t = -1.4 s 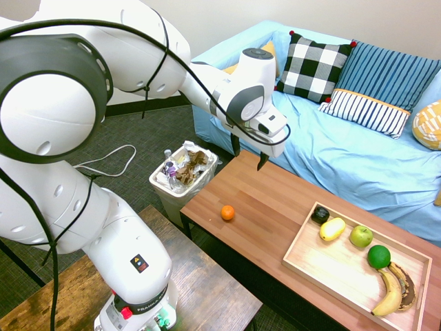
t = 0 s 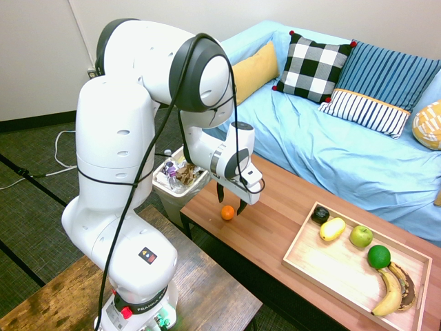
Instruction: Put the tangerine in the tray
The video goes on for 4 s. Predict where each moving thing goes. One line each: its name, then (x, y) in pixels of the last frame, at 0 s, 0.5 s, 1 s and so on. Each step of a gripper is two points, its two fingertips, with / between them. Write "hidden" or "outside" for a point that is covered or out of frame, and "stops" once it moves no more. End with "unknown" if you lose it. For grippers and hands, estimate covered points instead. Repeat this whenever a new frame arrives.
orange tangerine: (227, 213) (227, 213) (229, 212) (246, 209) (292, 201) (329, 237) (340, 262) stops
gripper: (239, 213)/(223, 201) (235, 220)/(221, 209) (235, 219)/(222, 209) (239, 211)/(232, 205) (296, 200)/(288, 193) (344, 247)/(336, 237) (343, 268)/(336, 258) (342, 270)/(335, 259) (348, 273)/(337, 256)

